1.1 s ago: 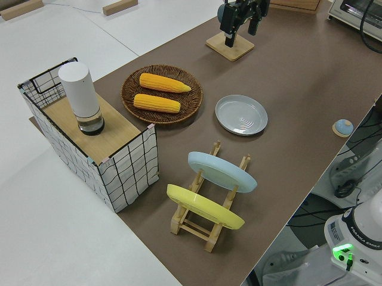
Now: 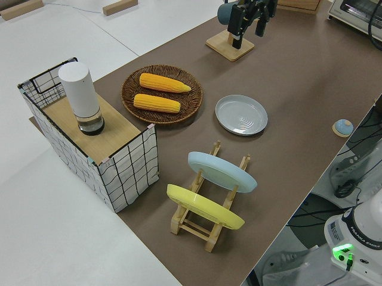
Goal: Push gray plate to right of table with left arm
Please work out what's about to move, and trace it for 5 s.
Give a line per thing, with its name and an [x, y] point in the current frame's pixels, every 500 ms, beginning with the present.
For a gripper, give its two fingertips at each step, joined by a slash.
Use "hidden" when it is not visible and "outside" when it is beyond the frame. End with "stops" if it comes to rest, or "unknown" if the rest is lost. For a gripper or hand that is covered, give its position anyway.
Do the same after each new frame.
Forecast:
gray plate: [242, 115] [242, 115] [242, 115] [242, 115] [242, 115] [242, 115] [242, 115] [242, 115] [243, 115] [244, 115] [258, 102]
black robot gripper: [236, 48]/[259, 36] [236, 74]/[260, 61] [236, 100]/[260, 86] [234, 121]/[260, 106] [229, 130]/[256, 115] [225, 137]/[253, 121] [225, 138]/[252, 122] [224, 139]/[251, 123] [227, 134]/[248, 122] [231, 129]/[245, 120] [247, 115]/[258, 108]

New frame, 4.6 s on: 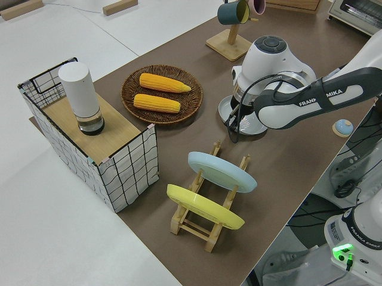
gray plate: [245, 115] [261, 99] [278, 84] [292, 74] [298, 68] [303, 61] [306, 58] [308, 56] stops
black robot gripper: [232, 128]/[244, 120] [251, 111]/[261, 104] [270, 96]/[278, 90] [286, 85]/[293, 79] [292, 80]/[299, 74] [299, 74]/[306, 68] [300, 72]/[308, 65] [300, 70]/[310, 62] [297, 68]/[308, 60] [280, 70]/[294, 59] [264, 72]/[280, 59]

